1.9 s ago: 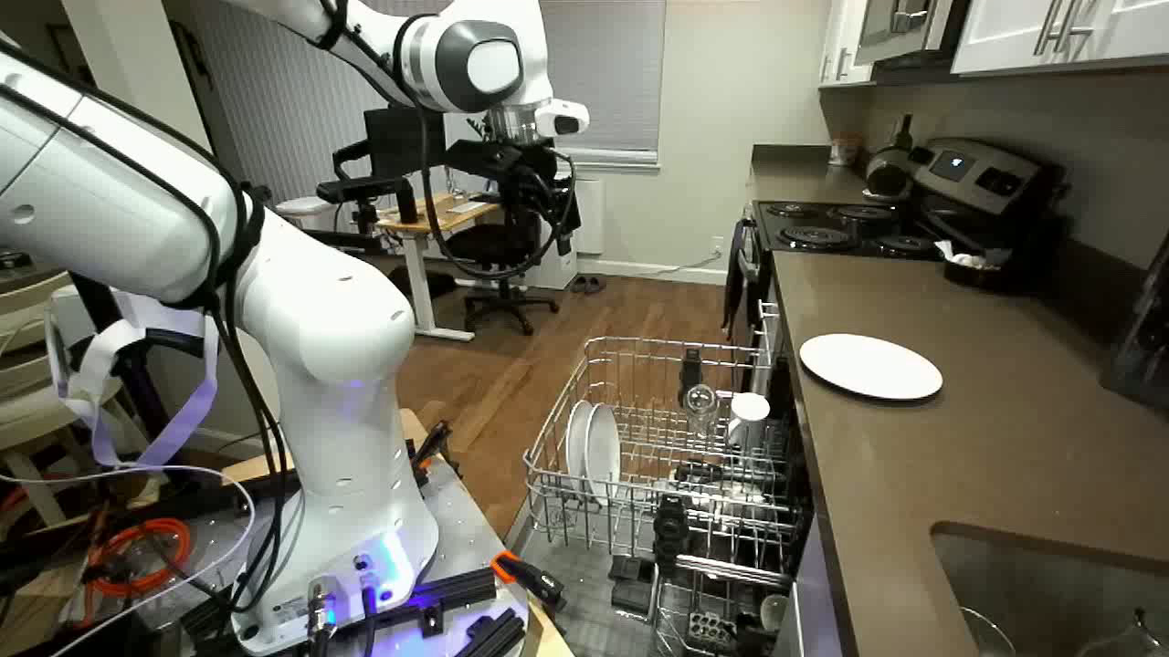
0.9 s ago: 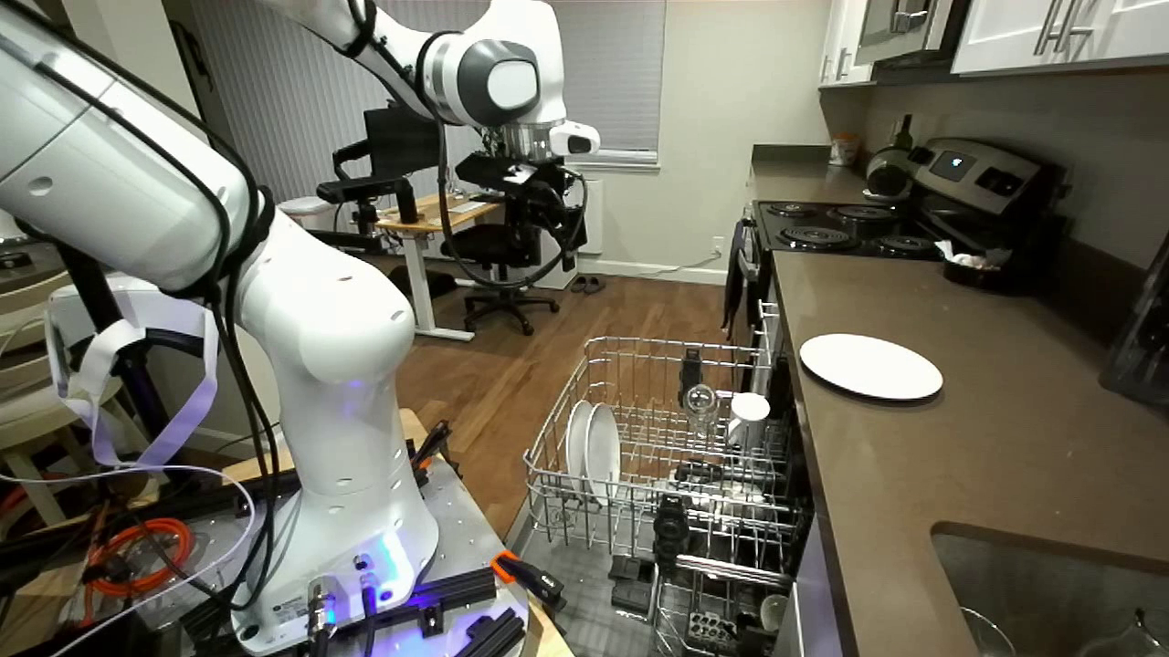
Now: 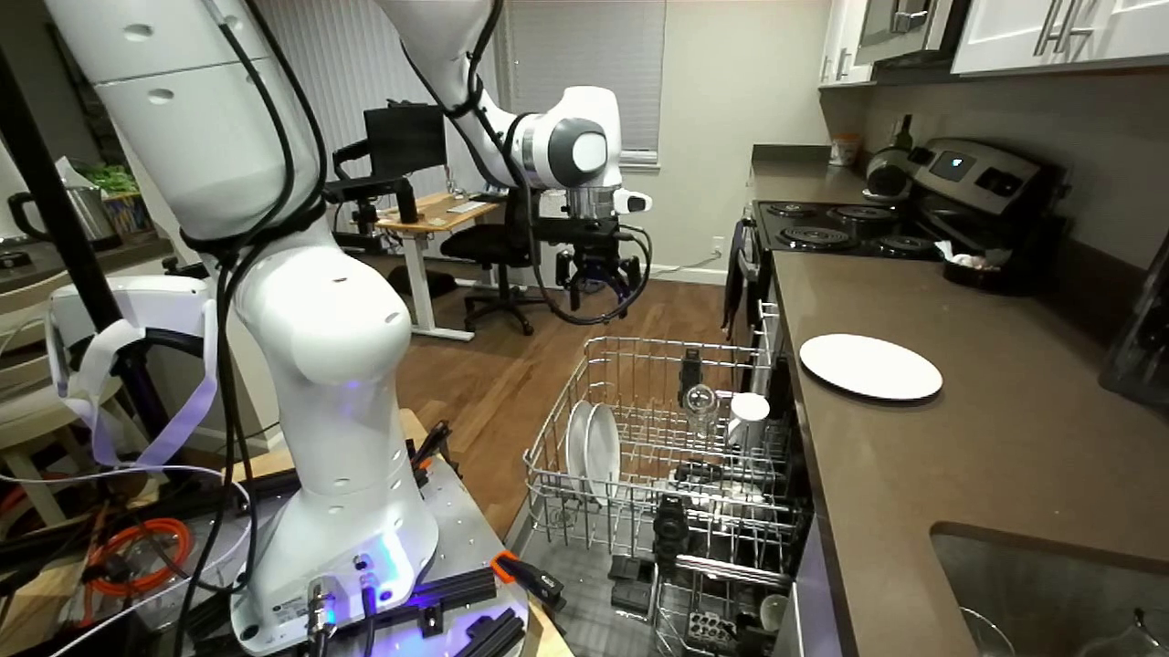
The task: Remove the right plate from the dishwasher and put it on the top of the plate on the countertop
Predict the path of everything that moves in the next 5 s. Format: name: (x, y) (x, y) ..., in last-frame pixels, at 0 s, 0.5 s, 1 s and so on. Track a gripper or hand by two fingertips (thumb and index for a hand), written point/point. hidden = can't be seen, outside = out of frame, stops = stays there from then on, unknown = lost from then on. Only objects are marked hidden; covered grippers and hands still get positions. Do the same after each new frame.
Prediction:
white plate: (601, 453) (601, 453) (601, 453) (601, 453) (601, 453) (601, 453) (602, 453) (605, 450) (610, 434) (624, 402) (648, 372)
gripper: (621, 318)/(578, 311) (625, 344)/(583, 336) (621, 359)/(579, 351) (629, 388)/(587, 383) (633, 403)/(592, 398) (619, 422)/(589, 415) (596, 427)/(586, 423) (601, 423)/(596, 421) (605, 406)/(601, 403) (617, 367)/(612, 366) (634, 340)/(629, 340)

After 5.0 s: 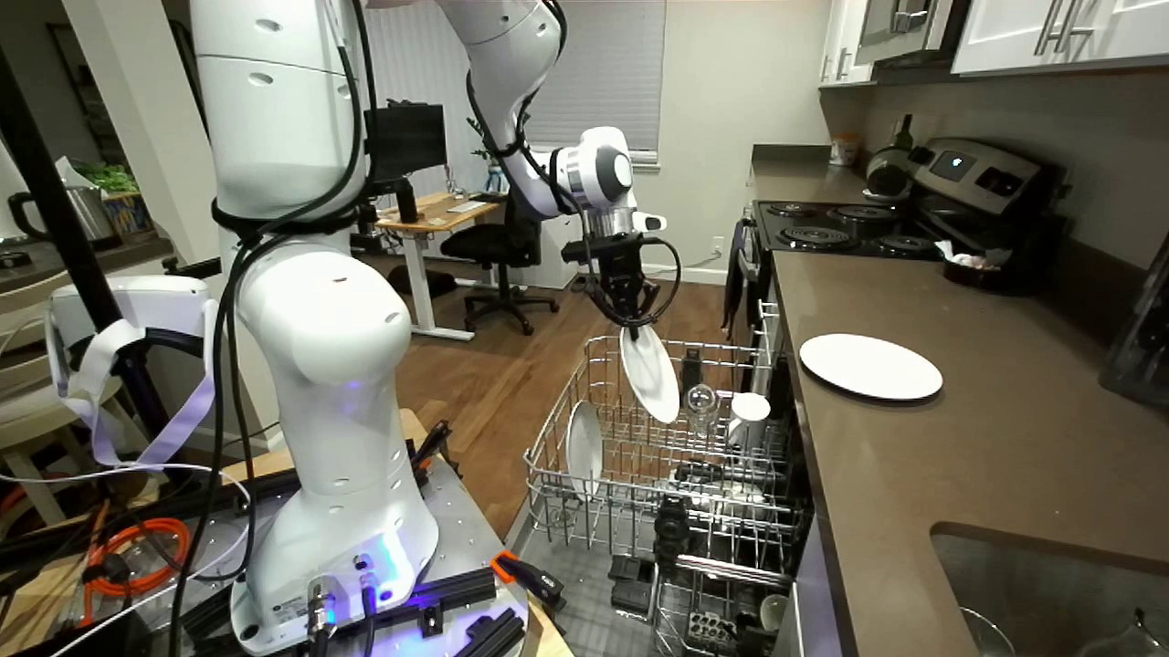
white plate: (648, 372) (666, 364) (684, 351) (712, 333) (762, 312) (810, 313) (835, 324) (856, 336) (869, 347) (880, 352) (883, 359)
human hand: outside outside outside outside outside outside outside (40, 225)/(46, 241) (49, 236)/(58, 252) (57, 253)/(64, 267) (54, 257)/(60, 271)
gripper: (634, 340)/(629, 340) (647, 334)/(642, 335) (653, 332)/(648, 334) (680, 310)/(675, 313) (728, 290)/(723, 295) (773, 300)/(768, 305) (802, 312)/(797, 317) (814, 320)/(810, 324) (827, 329)/(822, 333) (838, 334)/(833, 338) (842, 345)/(833, 353)

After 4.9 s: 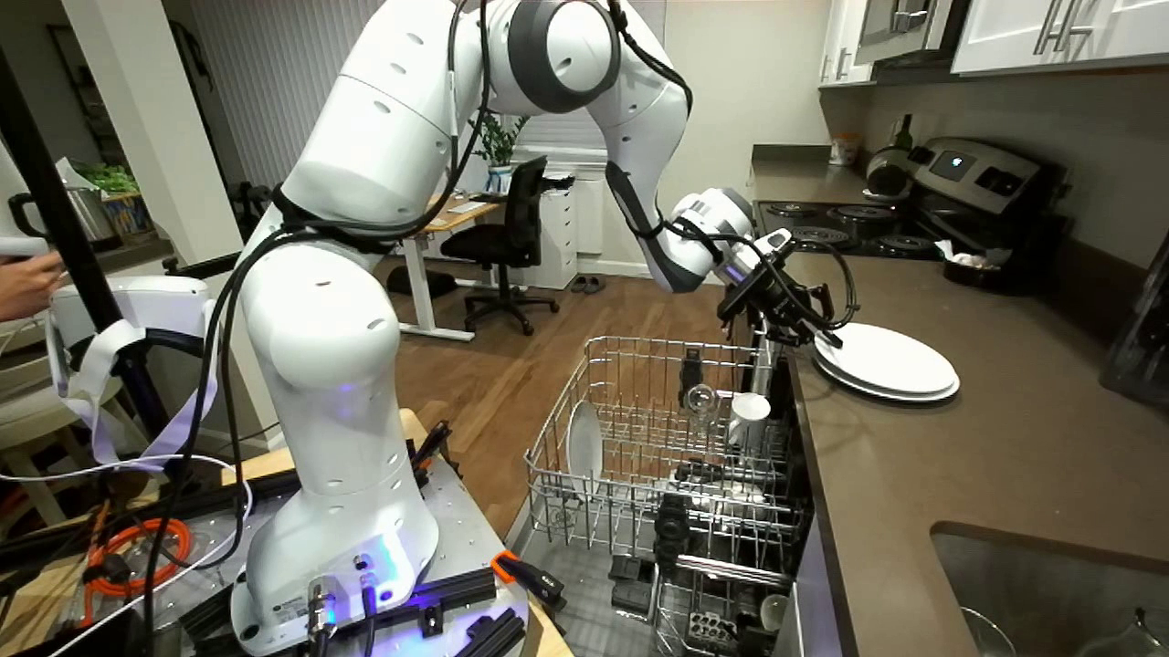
white plate: (886, 370) (881, 368) (876, 367) (874, 367) (871, 367) stops
human hand: (57, 257)/(64, 270) (34, 258)/(34, 276) (18, 259)/(13, 281) outside (5, 230)/(16, 237) (14, 230)/(27, 236) (18, 228)/(31, 233) (17, 225)/(30, 230) (16, 223)/(29, 226) (16, 218)/(29, 222) (16, 212)/(28, 216)
gripper: (842, 345)/(833, 352) (858, 331)/(832, 352) (855, 328)/(825, 352) (854, 329)/(823, 354) (849, 331)/(818, 355) (849, 330)/(816, 355) (851, 330)/(814, 355) (848, 329)/(811, 353) stops

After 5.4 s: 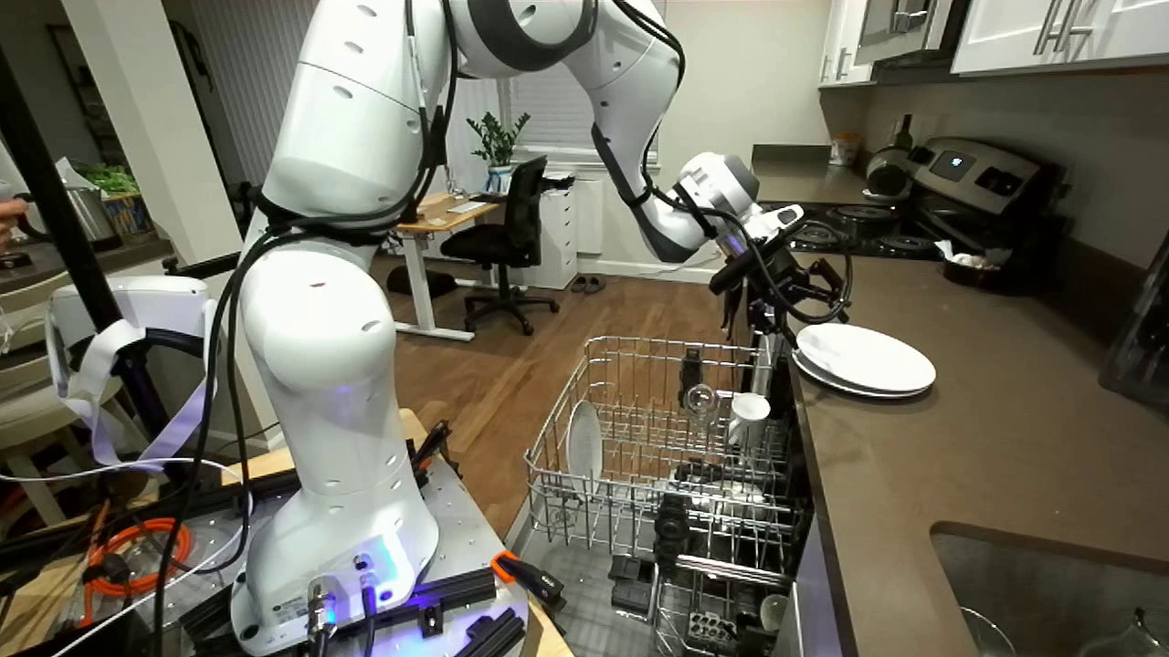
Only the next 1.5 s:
gripper: (845, 322)/(802, 346) (841, 320)/(797, 343) (835, 327)/(790, 348) (813, 320)/(769, 338)

